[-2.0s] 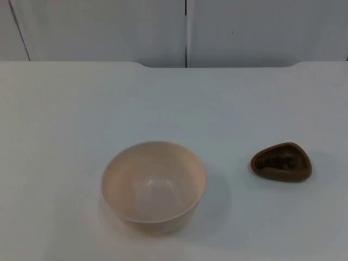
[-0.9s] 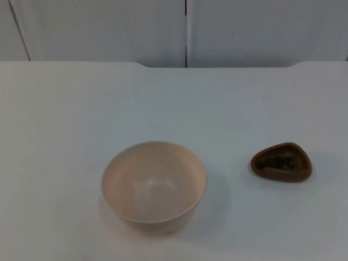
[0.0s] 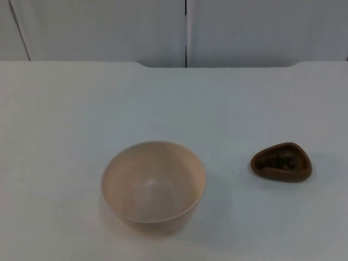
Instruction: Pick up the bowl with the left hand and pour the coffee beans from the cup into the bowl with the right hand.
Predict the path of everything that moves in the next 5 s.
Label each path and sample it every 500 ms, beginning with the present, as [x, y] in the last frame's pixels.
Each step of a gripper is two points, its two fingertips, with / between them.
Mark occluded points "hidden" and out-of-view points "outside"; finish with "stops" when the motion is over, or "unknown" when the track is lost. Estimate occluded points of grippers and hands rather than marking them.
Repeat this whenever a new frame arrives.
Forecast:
robot's left gripper: outside outside outside outside outside/[43, 26] [19, 77]/[65, 60] [54, 116]/[105, 111] [71, 163]/[119, 160] [78, 170]/[125, 169] [81, 176]/[124, 176] [85, 185]/[116, 186]

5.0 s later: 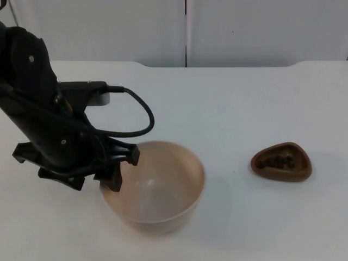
beige bowl: [154, 187] [144, 188] [145, 167] [151, 151] [146, 133] [150, 136] [156, 133] [162, 128] [165, 127] stops
robot's left gripper: [85, 185]/[116, 186] [101, 183]/[103, 183] [103, 163]/[104, 163] [105, 149]/[106, 149] [105, 121]/[106, 121] [107, 125]/[108, 125] [112, 118]/[112, 118] [117, 118]/[117, 118] [118, 117]/[119, 117] stops

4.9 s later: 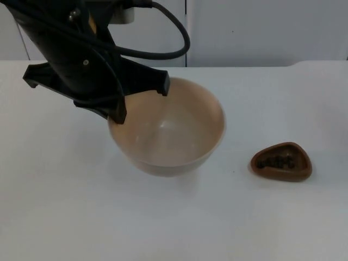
brown wooden cup: [282, 163] [282, 163] [282, 163] [282, 163] [282, 163] [282, 163] [282, 163] [282, 162] [283, 162] [283, 162] [301, 148]
coffee beans: [276, 163] [276, 163] [276, 163] [276, 163] [276, 163] [276, 163] [276, 163] [277, 162] [277, 162] [278, 160] [295, 147]
robot's right gripper: outside [337, 71]/outside [324, 89]/outside [314, 104]/outside [298, 147]/[346, 146] [289, 152]/[335, 151] [292, 164]/[332, 162] [295, 162]/[326, 161] [295, 161]/[317, 160] [299, 159]/[304, 159] [312, 155]/[317, 154]

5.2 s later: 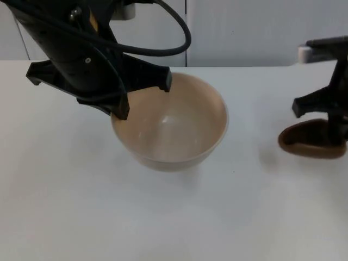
brown wooden cup: [313, 139] [345, 108] [347, 96] [323, 55] [282, 51] [252, 45] [244, 22] [240, 10] [232, 2] [220, 2] [200, 2]
coffee beans: [306, 139] [343, 110] hidden [307, 46] [271, 53] [240, 52] [230, 34] [226, 22] [221, 13] [213, 10] [184, 60]
robot's right gripper: [334, 138]/[339, 137] outside outside outside [289, 44]/[294, 41] [269, 23]/[274, 19] outside outside outside outside outside

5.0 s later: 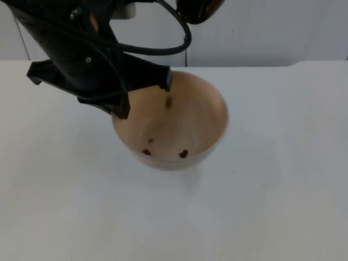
beige bowl: [170, 120] [170, 120] [170, 120] [170, 120] [170, 120] [170, 120] [170, 120] [170, 120] [169, 121] [168, 121] [138, 108]
brown wooden cup: [200, 2] [203, 2] [202, 2] [201, 2] [199, 2] [202, 4] [232, 17] [251, 28] [251, 27] [262, 21] [276, 27]
coffee beans: [184, 60] [171, 135] [168, 151] [167, 151] [167, 151] [167, 151] [167, 151] [167, 151] [167, 152] [166, 151] [139, 138]
robot's left gripper: [124, 112]/[124, 112] [124, 112]/[124, 112] [124, 112]/[124, 112] [124, 112]/[124, 112] [124, 112]/[124, 112] [123, 112]/[124, 112] [123, 112]/[124, 112] [124, 112]/[124, 112] [123, 113]/[124, 113] [122, 113]/[123, 113] [93, 105]/[94, 105]
robot's right gripper: outside outside outside outside outside outside outside [270, 16]/[275, 13] [268, 18]/[273, 15] [273, 14]/[278, 11] [300, 14]/[306, 12]

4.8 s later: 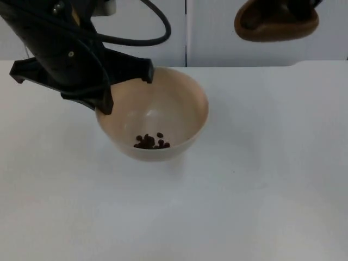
beige bowl: [152, 113] [118, 101] [104, 120] [101, 149] [99, 166] [99, 164] [100, 163] [106, 164] stops
brown wooden cup: [277, 16] [275, 44] [262, 82] [254, 123] [245, 155] [243, 170] [242, 170] [242, 170] [239, 167] stops
coffee beans: [151, 144] [121, 129] [107, 146] [105, 175] [106, 191] [108, 187] [109, 187] [112, 188] stops
robot's left gripper: [105, 107]/[106, 107] [74, 102]/[75, 102] [62, 118]/[63, 118] [60, 157]/[61, 156] [62, 169]/[63, 169] [64, 168]/[64, 168] [64, 168]/[64, 168] [48, 178]/[78, 175] [45, 160]/[80, 156] [31, 80]/[70, 72] outside
robot's right gripper: [296, 10]/[301, 8] [293, 41]/[298, 40] [283, 81]/[288, 80] [277, 123]/[282, 122] [262, 153]/[266, 152] [260, 168]/[265, 167] [260, 167]/[264, 167] [259, 167]/[264, 166] [241, 166]/[274, 161] [245, 69]/[283, 66] outside

